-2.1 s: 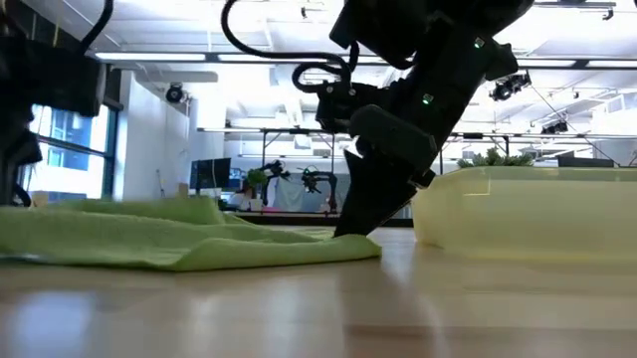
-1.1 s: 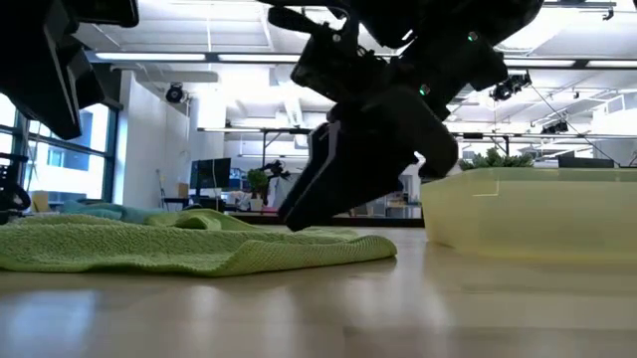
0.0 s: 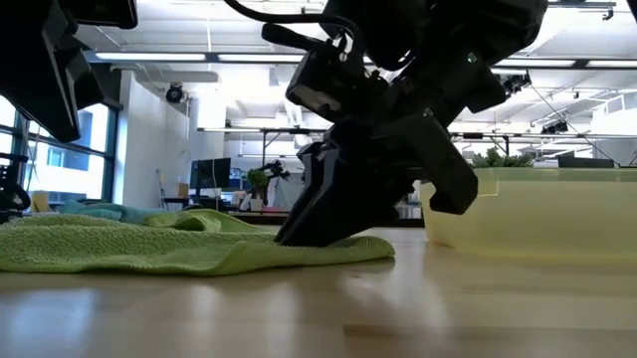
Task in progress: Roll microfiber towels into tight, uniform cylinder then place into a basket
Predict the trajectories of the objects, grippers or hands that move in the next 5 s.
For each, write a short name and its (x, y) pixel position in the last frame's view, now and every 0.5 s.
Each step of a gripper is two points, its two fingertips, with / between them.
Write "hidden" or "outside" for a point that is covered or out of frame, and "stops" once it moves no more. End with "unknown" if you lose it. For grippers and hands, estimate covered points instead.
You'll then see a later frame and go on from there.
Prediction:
green microfiber towel: (187, 246) (189, 244) (202, 252) (224, 260) (233, 263) (230, 263) (234, 264) (233, 263) (230, 263) (235, 251) (257, 208)
robot's left gripper: (67, 109)/(61, 101) (67, 108)/(61, 101) (67, 108)/(61, 101) (72, 121)/(66, 116) (85, 120)/(80, 115) (92, 119)/(88, 114) (93, 119)/(89, 114) (93, 119)/(88, 114) (88, 117)/(83, 112) (91, 73)/(69, 59) (242, 13)/outside
robot's right gripper: (281, 258)/(277, 254) (291, 236)/(290, 235) (323, 252)/(312, 252) (411, 178)/(378, 206) (534, 266)/(472, 274) (515, 300)/(451, 281) (538, 217)/(456, 213) (546, 326)/(453, 300) (484, 343)/(450, 326) (446, 280)/(445, 280) (335, 116)/(335, 116)

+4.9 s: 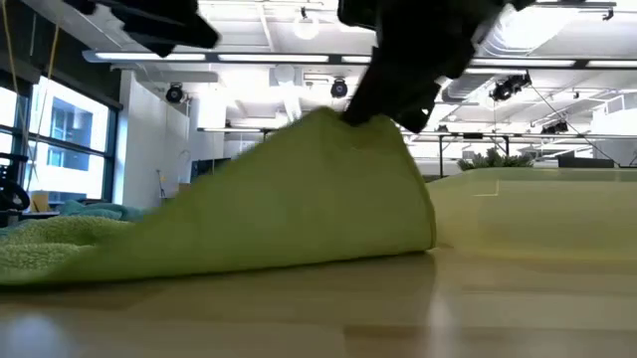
green microfiber towel: (259, 209) (249, 205) (234, 181) (252, 183) (241, 180) (239, 174) (272, 159) (278, 136) (269, 136) (271, 126) (254, 167)
robot's left gripper: (217, 13)/outside (288, 100)/(289, 90) (233, 139)/(216, 115) (138, 196)/(114, 184) (60, 202)/(42, 195) (44, 158)/(29, 150) (136, 81)/(136, 81) (206, 24)/(206, 25) (194, 37)/(194, 37) (197, 45)/(197, 45) (141, 113)/(141, 113)
robot's right gripper: (345, 123)/(345, 123) (316, 115)/(316, 115) (337, 90)/(337, 90) (352, 77)/(352, 77) (358, 83)/(358, 83) (363, 87)/(363, 87) (352, 55)/(352, 55) (349, 17)/(349, 17) (351, 42)/(351, 42) (345, 39)/(345, 39) (363, 110)/(363, 110)

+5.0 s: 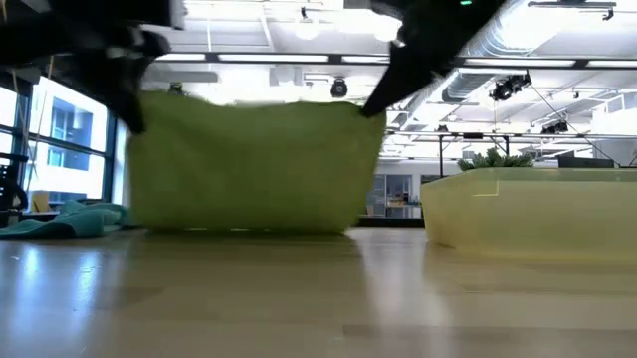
green microfiber towel: (254, 167) (236, 189) (218, 210) (211, 216) (208, 217) (205, 219) (202, 220) (200, 222) (199, 223) (203, 226) (230, 231)
robot's left gripper: (141, 113)/(141, 113) outside (93, 160)/(91, 160) (131, 177)/(130, 178) (137, 182)/(136, 183) (123, 176)/(122, 177) (125, 175)/(125, 176) (125, 175)/(125, 176) (134, 176)/(133, 176) (124, 172)/(121, 178) (135, 181)/(133, 188)
robot's right gripper: (363, 110)/(363, 110) (374, 143)/(374, 143) (347, 164)/(347, 164) (343, 184)/(343, 184) (341, 199)/(341, 199) (332, 195)/(332, 195) (326, 213)/(326, 213) (326, 211)/(330, 207) (316, 214)/(320, 211) (320, 235)/(324, 231) (332, 232)/(336, 225)

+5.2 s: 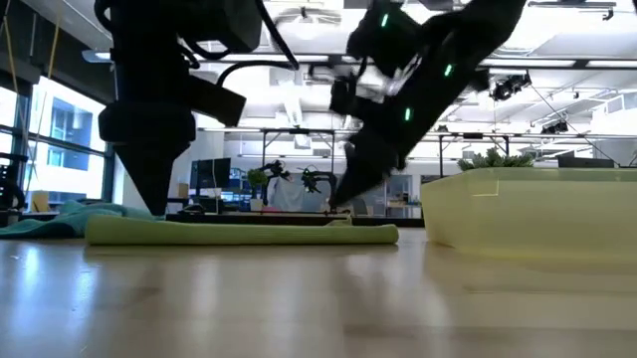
robot's left gripper: (159, 188)/(159, 194) (157, 224)/(154, 231) (236, 211)/(240, 202) (206, 162)/(193, 158) (162, 224)/(143, 223) (192, 192)/(186, 185) (208, 232)/(201, 235) (207, 225)/(208, 227) (173, 163)/(149, 151) (158, 197)/(124, 203) (170, 226)/(137, 240)
robot's right gripper: (329, 204)/(335, 201) (337, 214)/(349, 218) (347, 231)/(356, 229) (322, 182)/(334, 185) (328, 228)/(339, 226) (294, 193)/(302, 190) (327, 228)/(336, 226) (289, 223)/(295, 218) (319, 168)/(311, 166) (362, 207)/(344, 199) (365, 207)/(334, 193)

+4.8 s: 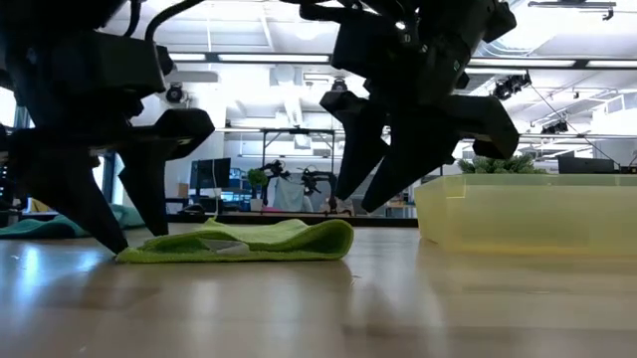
green microfiber towel: (239, 243) (250, 243) (249, 243) (241, 244) (232, 233) (234, 228) (232, 228) (239, 241) (241, 234) (241, 237) (242, 239)
robot's left gripper: (161, 220)/(126, 232) (168, 223)/(133, 237) (155, 226)/(116, 238) (124, 233)/(122, 234) (117, 201)/(116, 201) (122, 207)/(122, 207) (119, 181)/(119, 181) (134, 213)/(134, 213) (138, 233)/(138, 233) stops
robot's right gripper: (360, 206)/(338, 196) (363, 232)/(328, 213) (352, 257)/(328, 242) (338, 259)/(337, 258) (316, 209)/(315, 209) (327, 213)/(326, 213) (338, 221)/(338, 221) (334, 246)/(334, 246) (353, 195)/(349, 204) (297, 202)/(292, 205) (313, 241)/(311, 241)

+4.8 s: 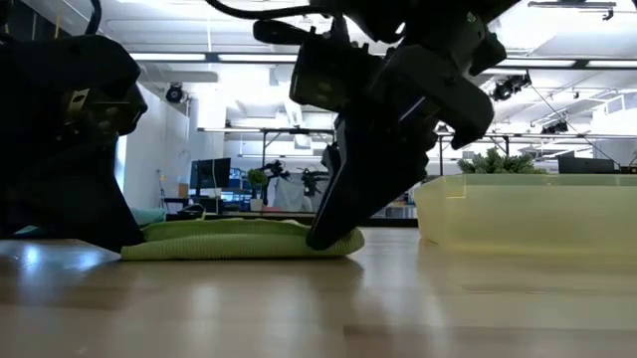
robot's left gripper: (140, 233)/(140, 233) (141, 233)/(141, 233) (142, 233)/(142, 233) (143, 232)/(143, 232) (144, 231)/(144, 231) (145, 230)/(145, 230) (142, 206)/(143, 203) (144, 136)/(116, 116) (190, 200)/(164, 200) (176, 237)/(154, 249) (164, 250)/(161, 252)
robot's right gripper: (310, 241)/(308, 241) (324, 250)/(322, 248) (323, 222)/(321, 219) (361, 212)/(358, 209) (324, 199)/(320, 195) (325, 244)/(316, 229) (334, 269)/(328, 257) (335, 272)/(329, 260) (334, 271)/(328, 260) (330, 269)/(324, 258) (335, 272)/(330, 261)

